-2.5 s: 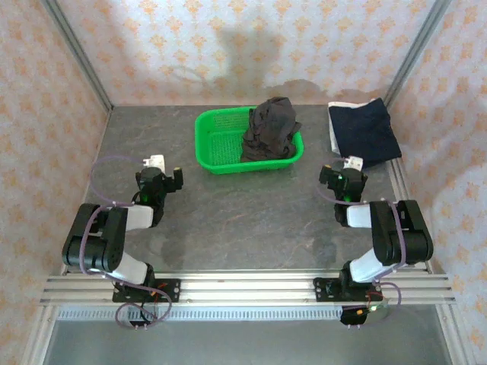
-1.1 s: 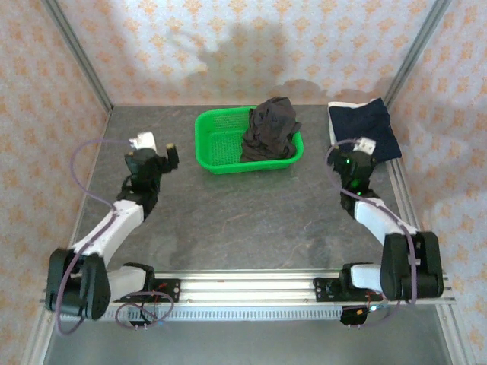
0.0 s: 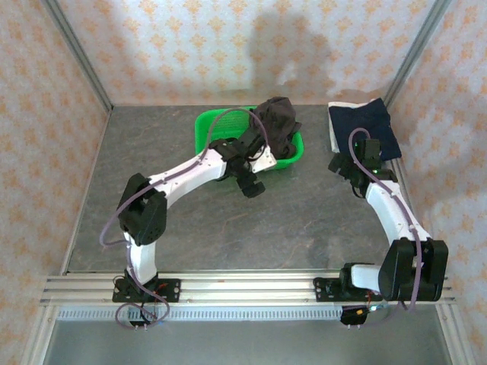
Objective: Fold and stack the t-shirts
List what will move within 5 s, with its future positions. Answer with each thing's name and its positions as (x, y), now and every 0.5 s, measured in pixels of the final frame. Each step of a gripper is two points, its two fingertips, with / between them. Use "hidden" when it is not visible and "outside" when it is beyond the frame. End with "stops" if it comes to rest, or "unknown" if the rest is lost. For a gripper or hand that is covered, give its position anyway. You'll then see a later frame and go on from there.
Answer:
green plastic basket: (248, 140) (251, 134) (253, 131) (253, 131) (244, 132) (197, 135) (146, 131) (126, 134) (119, 137) stops
dark gray t-shirt: (270, 131) (274, 125) (275, 122) (275, 122) (265, 120) (212, 112) (148, 111) (124, 113) (118, 116) (123, 120) (122, 117)
robot's left gripper: (245, 165)/(257, 189) (249, 157)/(259, 179) (250, 153)/(259, 174) (251, 143)/(261, 165) (247, 154)/(250, 161) (210, 146)/(212, 149) (165, 137)/(168, 138) (156, 139)/(158, 140) (141, 137)/(155, 141) (100, 113)/(125, 104) (114, 141)/(127, 132)
robot's right gripper: (338, 164)/(363, 177) (338, 169)/(363, 182) (338, 169)/(363, 182) (338, 170)/(363, 182) (338, 170)/(363, 182) (338, 170)/(363, 183) (338, 170)/(363, 183) (337, 172)/(362, 185) (337, 171)/(362, 183) (328, 168)/(353, 180) (323, 166)/(346, 176)

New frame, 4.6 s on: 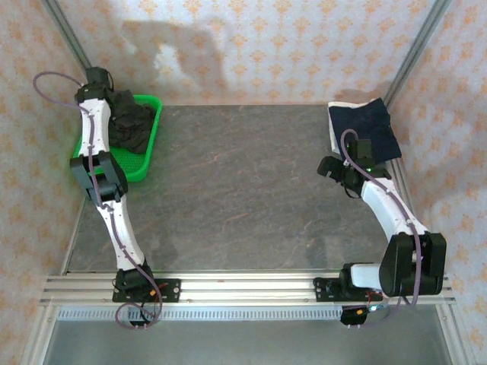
dark gray t-shirt: (124, 121) (121, 116) (119, 111) (200, 120) (260, 164) (264, 175) (263, 167) (261, 150) (231, 167) (234, 172) (234, 172)
robot's left gripper: (95, 124)/(118, 113) (119, 137)/(124, 133) (113, 82)/(114, 82) (194, 43)/(195, 43) (189, 138)/(214, 131) (220, 172)/(245, 173) (249, 151)/(261, 152) (245, 110)/(245, 110) (157, 142)/(178, 133) (201, 166)/(223, 165) (216, 182)/(216, 182)
robot's right gripper: (325, 168)/(350, 180) (323, 167)/(346, 176) (322, 166)/(342, 174) (322, 163)/(340, 171) (317, 174)/(337, 184) (299, 187)/(318, 194) (307, 194)/(314, 196) (332, 117)/(332, 117) (221, 170)/(227, 169) (274, 155)/(293, 157) (285, 173)/(291, 174)

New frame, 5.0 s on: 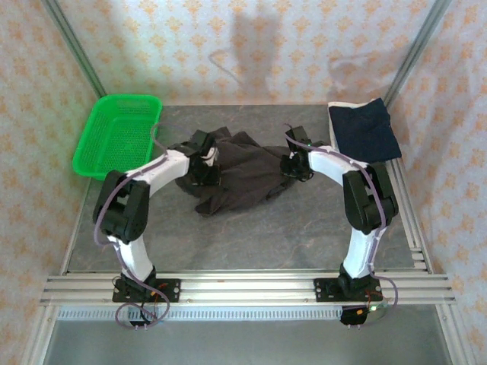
dark gray t-shirt: (234, 172) (252, 150) (253, 155) (227, 190) (227, 190) (227, 188) (262, 178) (292, 167) (285, 164) (295, 165) (278, 163)
robot's left gripper: (216, 182)/(216, 182) (201, 118)/(201, 118) (165, 112)/(166, 111) (163, 154)/(187, 150) (198, 167)/(219, 172) (191, 158)/(212, 164) (204, 145)/(224, 154) (224, 140)/(242, 152) (233, 167)/(255, 180) (261, 198)/(268, 204) (203, 121)/(216, 123)
robot's right gripper: (285, 173)/(291, 174) (311, 129)/(311, 129) (320, 94)/(320, 94) (276, 173)/(291, 175) (253, 225)/(273, 218) (262, 214)/(262, 214) (302, 126)/(302, 126) (292, 65)/(292, 65) (277, 78)/(277, 78) (316, 88)/(316, 88) (312, 129)/(312, 129)

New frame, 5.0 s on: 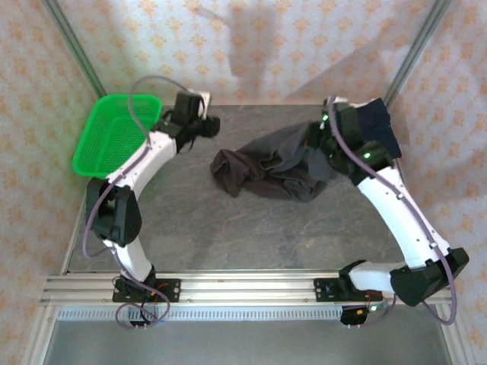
dark gray t-shirt: (278, 163) (272, 175) (272, 177) (272, 178) (261, 158) (245, 153) (234, 166) (222, 179) (217, 185) stops
robot's left gripper: (204, 123)/(216, 125) (195, 149)/(212, 147) (237, 191)/(253, 187) (249, 195)/(258, 192) (193, 130)/(193, 130) (178, 66)/(178, 66) (182, 80)/(182, 80) (168, 175)/(191, 169) (179, 161)/(202, 156) (193, 151)/(211, 146) (190, 150)/(207, 144)
robot's right gripper: (313, 128)/(313, 128) (286, 175)/(291, 176) (319, 167)/(334, 172) (317, 166)/(326, 170) (334, 150)/(334, 150) (336, 97)/(336, 97) (336, 119)/(341, 121) (316, 186)/(333, 196) (297, 163)/(308, 169) (306, 164)/(306, 164) (299, 169)/(311, 173)

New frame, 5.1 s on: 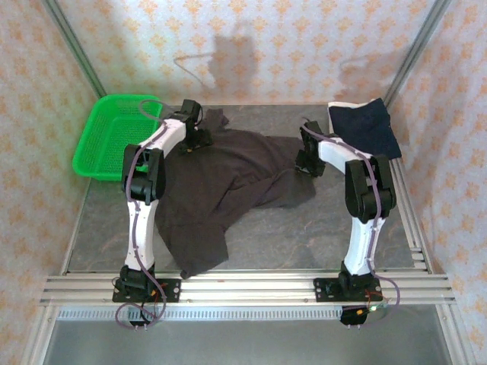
dark gray t-shirt: (217, 185) (217, 184) (221, 186) (224, 186) (224, 186) (226, 183) (226, 182) (226, 179) (227, 176) (228, 173) (229, 171)
robot's left gripper: (190, 150)/(207, 144) (188, 149)/(205, 143) (186, 149)/(202, 143) (180, 149)/(198, 142) (175, 157)/(197, 150) (178, 188)/(200, 182) (189, 167)/(211, 162) (192, 156)/(213, 151) (189, 158)/(213, 153) (195, 188)/(220, 188) (197, 240)/(204, 240)
robot's right gripper: (301, 170)/(309, 173) (309, 164)/(309, 164) (321, 214)/(321, 214) (314, 191)/(326, 199) (289, 157)/(296, 160) (296, 132)/(301, 135) (296, 143)/(307, 147) (284, 204)/(296, 206) (280, 223)/(292, 225) (302, 191)/(315, 196) (307, 176)/(317, 180)

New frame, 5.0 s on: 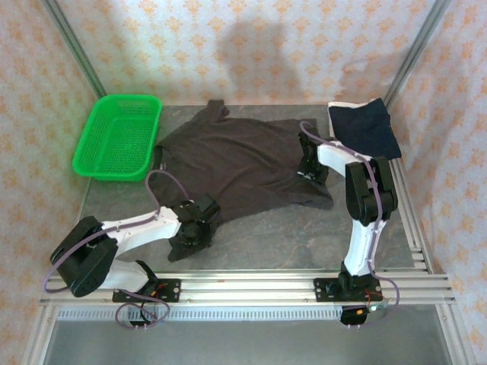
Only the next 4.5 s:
dark gray t-shirt: (229, 171) (228, 173) (229, 174) (229, 175) (229, 175) (228, 176) (232, 173) (236, 170) (240, 167) (240, 166)
robot's left gripper: (197, 240)/(205, 240) (191, 241)/(195, 241) (176, 243)/(198, 240) (161, 249)/(184, 242) (157, 259)/(173, 251) (172, 245)/(172, 245) (171, 199)/(171, 199) (166, 193)/(166, 193) (172, 160)/(172, 160) (177, 155)/(177, 155)
robot's right gripper: (307, 177)/(316, 181) (307, 183)/(323, 189) (325, 211)/(328, 213) (330, 204)/(338, 209) (323, 205)/(333, 212) (329, 208)/(329, 208) (342, 192)/(342, 192) (343, 204)/(343, 204) (328, 179)/(328, 179) (325, 171)/(325, 171)

